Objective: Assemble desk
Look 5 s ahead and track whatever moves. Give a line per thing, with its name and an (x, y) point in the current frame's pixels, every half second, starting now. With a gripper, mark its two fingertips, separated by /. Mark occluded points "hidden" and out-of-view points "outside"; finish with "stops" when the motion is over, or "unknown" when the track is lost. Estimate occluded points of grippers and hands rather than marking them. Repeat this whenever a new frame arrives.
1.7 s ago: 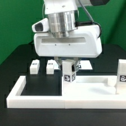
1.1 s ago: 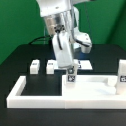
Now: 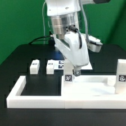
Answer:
gripper: (69, 67)/(77, 74) (61, 70)/(80, 73) (66, 70)/(74, 72) (67, 69)/(70, 73) (69, 70)/(68, 74) (70, 69)/(67, 75) (79, 54)/(75, 60) (78, 59)/(74, 66) (90, 56)/(91, 64) (92, 59)/(94, 67) (87, 72)/(89, 81)

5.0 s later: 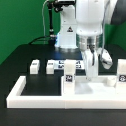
white desk top: (93, 87) (93, 87) (93, 87) (93, 87) (93, 87) (91, 85) (87, 83) (83, 82) (89, 83) (89, 81) (87, 83)
white desk leg: (70, 76) (70, 76) (70, 76) (70, 76) (70, 76) (73, 76) (88, 74) (99, 72) (114, 72) (114, 69) hidden
white desk leg: (122, 76) (122, 76) (122, 76) (122, 76) (122, 76) (120, 73) (113, 66) (105, 61) (96, 59) (88, 57) (77, 60)
gripper: (87, 72)/(89, 81) (88, 76)/(91, 84) (88, 78)/(90, 83) (89, 80)/(89, 81) (89, 80)/(89, 81) (81, 76)/(81, 77) (71, 76)/(72, 76) (65, 78)/(67, 78) (67, 81)/(68, 81) (68, 82)/(70, 82) (74, 86)/(75, 85)

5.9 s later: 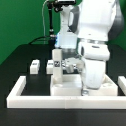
white desk top: (83, 86) (86, 86) (86, 86) (88, 86) (93, 86) (93, 86) (94, 87) stops
white desk leg: hidden hidden hidden (108, 64) (114, 65) (113, 65) hidden (114, 67) stops
white desk leg: (57, 65) (60, 65) (60, 65) (64, 64) (69, 64) (68, 64) (69, 66) (69, 67) stops
gripper: (86, 95)/(85, 94) (86, 95)/(86, 94) (86, 95)/(86, 94) (90, 90)/(90, 90) (95, 93)/(95, 93) (94, 95)/(94, 95) (98, 96)/(97, 95) (98, 99)/(96, 93) (97, 100)/(95, 92) (92, 95)/(91, 88) (70, 70)/(77, 66)

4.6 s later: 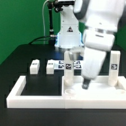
gripper: (86, 88)/(86, 81) (70, 71)/(79, 67) (50, 71)/(66, 68) (28, 65)/(49, 66) (17, 66)/(37, 67) (15, 67)/(32, 67) (17, 66)/(33, 66) (17, 66)/(33, 66) (24, 64)/(39, 64) (29, 63)/(44, 62) (30, 65)/(45, 64)

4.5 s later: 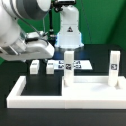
white desk leg: (50, 67) (50, 67) (50, 67) (50, 67) (50, 67) (50, 67) (50, 67) (52, 67) (53, 67) (53, 64) (62, 46)
gripper: (29, 63)/(44, 62) (30, 65)/(45, 64) (36, 65)/(50, 65) (40, 65)/(54, 65) (43, 66)/(56, 66) (44, 66)/(57, 67) (44, 67)/(57, 67) (46, 67)/(55, 67) (47, 67)/(53, 67) (47, 67)/(53, 67) (52, 41)/(59, 41)

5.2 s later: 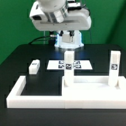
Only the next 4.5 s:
white desk leg: (68, 38) (75, 43) (81, 44) (95, 48) (109, 52) (117, 57) (122, 61) (124, 67) (123, 71) (123, 74)
gripper: (63, 35)/(70, 35) (72, 36)/(80, 36) (78, 33)/(87, 33) (91, 34)/(101, 34) (106, 37)/(116, 36) (114, 44)/(124, 44) (117, 45)/outside (122, 52)/outside (121, 56)/outside (121, 60)/outside

